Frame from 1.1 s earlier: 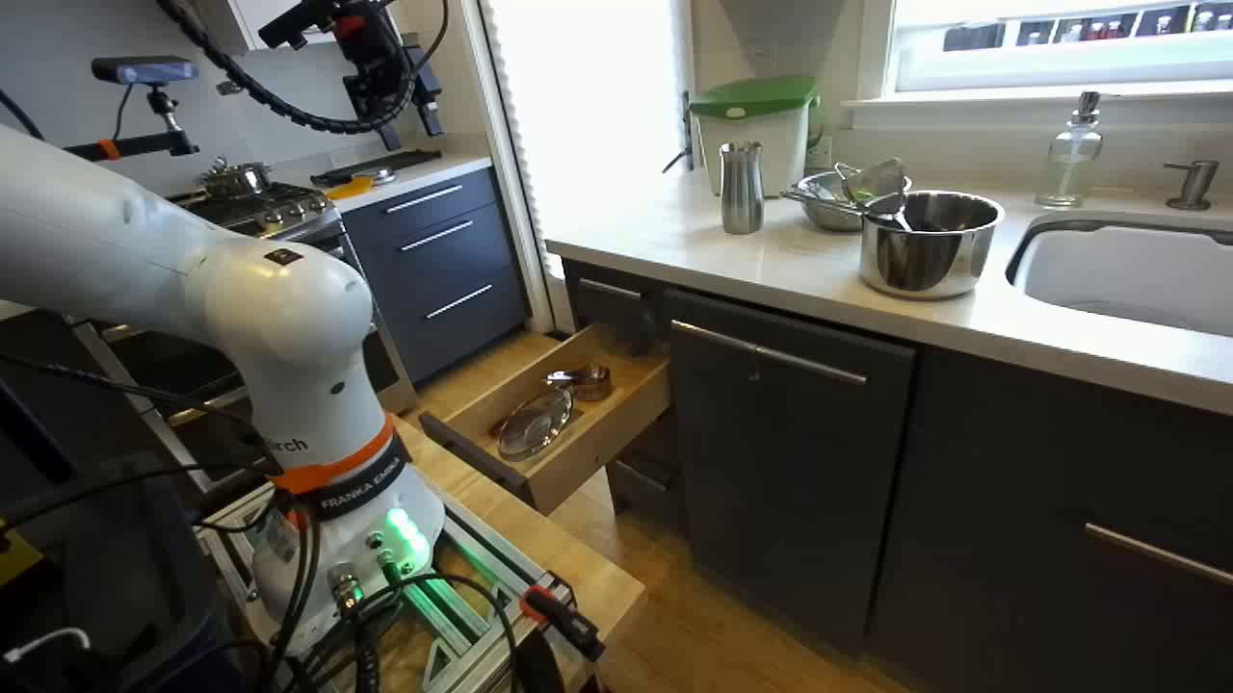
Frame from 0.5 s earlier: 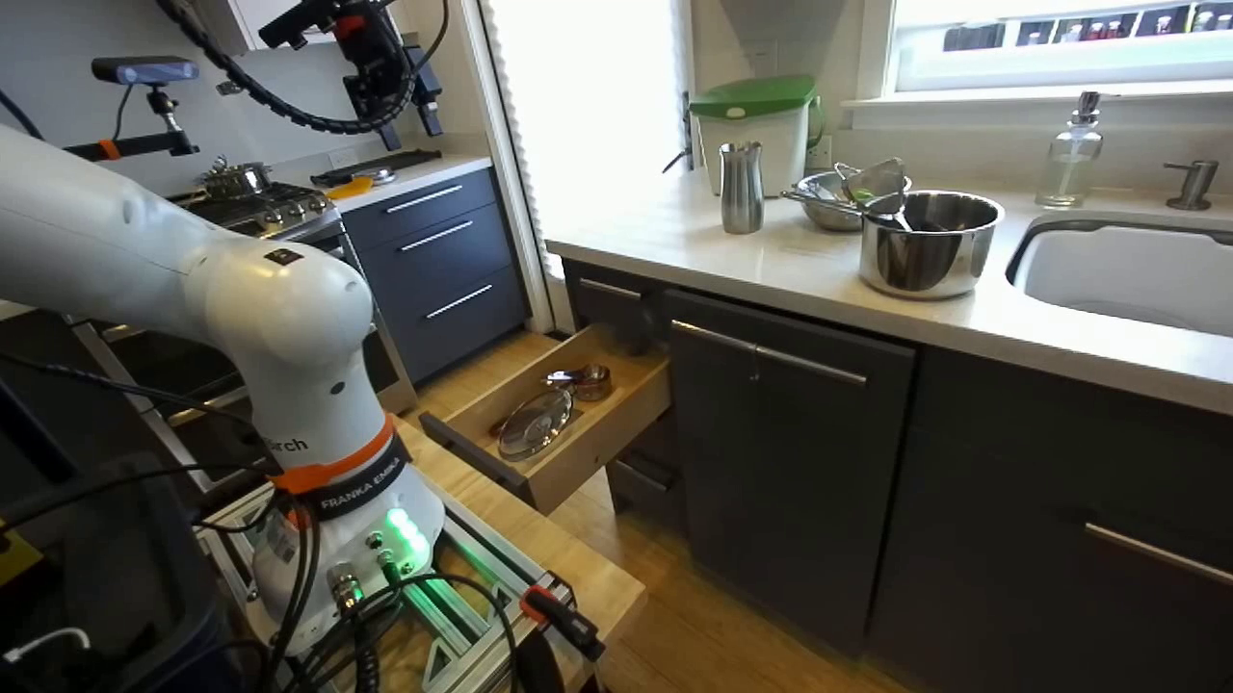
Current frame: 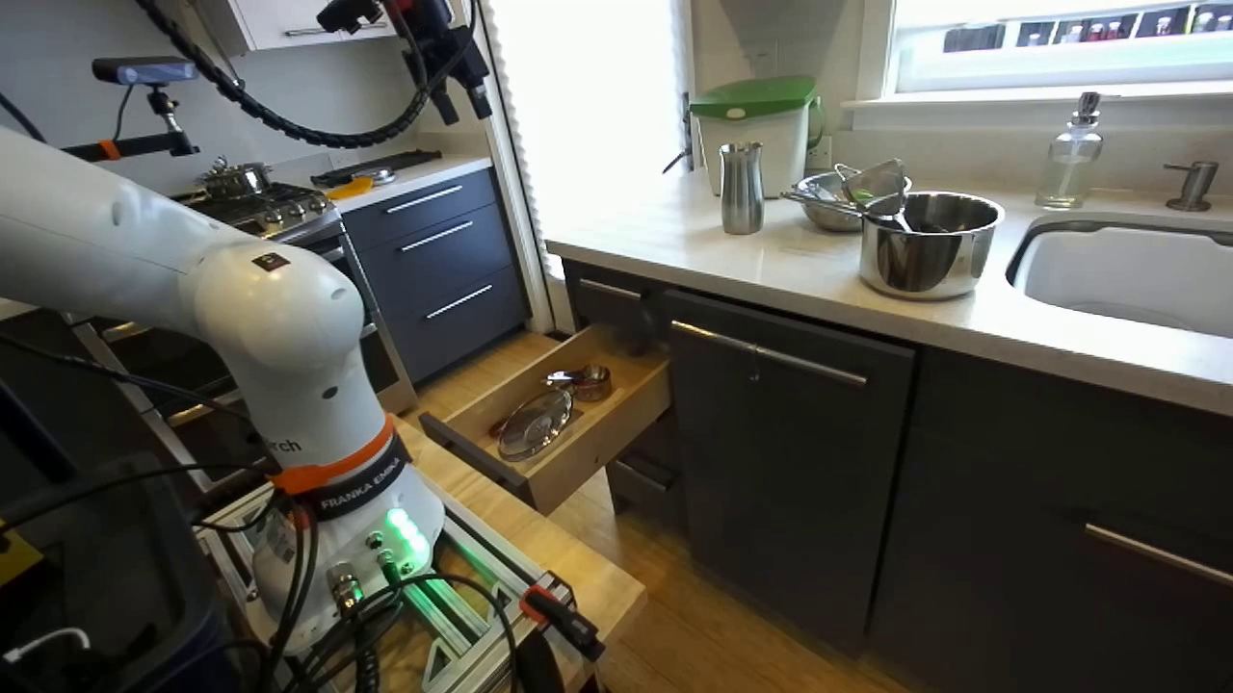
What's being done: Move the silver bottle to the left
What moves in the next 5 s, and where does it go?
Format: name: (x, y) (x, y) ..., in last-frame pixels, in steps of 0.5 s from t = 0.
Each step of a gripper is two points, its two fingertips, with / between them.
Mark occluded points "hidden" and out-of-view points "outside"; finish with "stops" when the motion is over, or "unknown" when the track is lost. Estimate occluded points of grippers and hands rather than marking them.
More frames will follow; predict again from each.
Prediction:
silver bottle: (742, 189) (742, 189) (742, 189) (742, 189) (742, 189) (742, 189) (742, 189) (742, 188) (741, 186) (725, 175) (686, 160)
gripper: (486, 118)/(455, 125) (562, 107)/(537, 95) (571, 112)/(548, 94) (630, 125)/(623, 99) (695, 151)/(699, 121) (711, 143)/(715, 110) (738, 157)/(744, 125) (736, 163)/(742, 138) (736, 166)/(738, 160) (724, 155)/(725, 154) (685, 139)/(685, 138)

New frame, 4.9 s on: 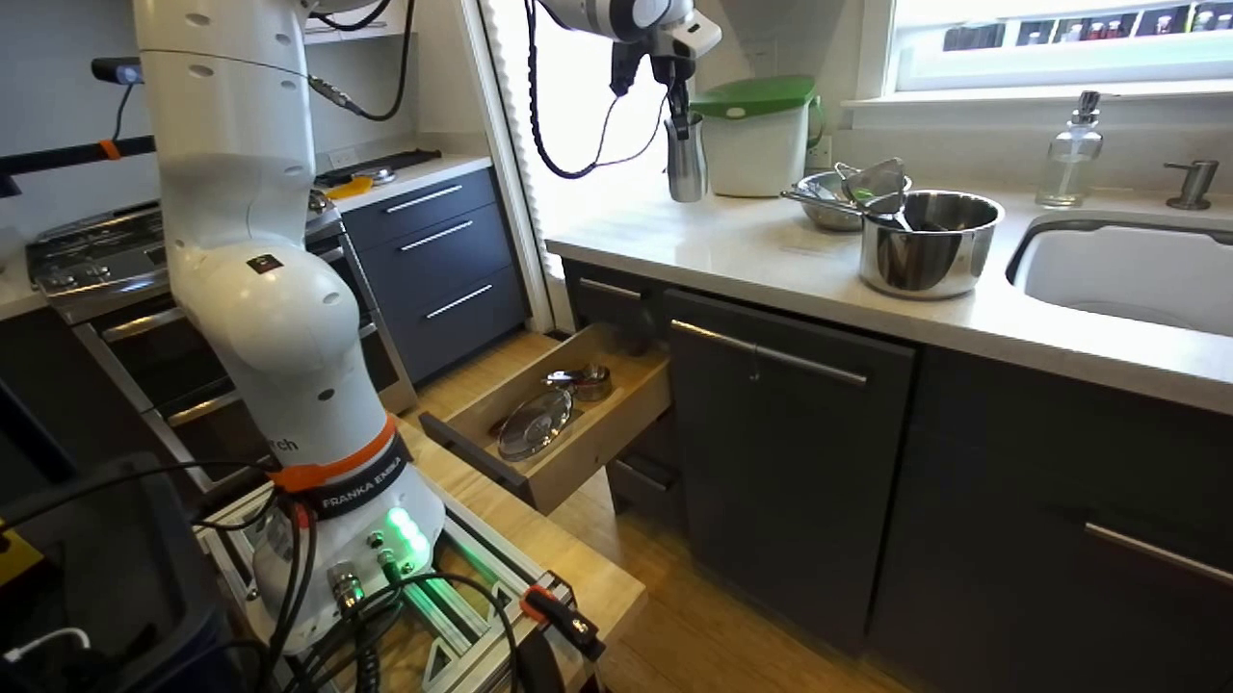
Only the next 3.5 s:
silver bottle: (686, 160) (682, 161) (671, 157) (660, 158) (651, 162) stops
gripper: (685, 139)/(685, 138) (682, 139)/(682, 138) (672, 138)/(672, 137) (657, 138)/(656, 137) (653, 143)/(652, 142) (653, 150)/(651, 148) (656, 141)/(646, 127) (649, 117)/(632, 98)

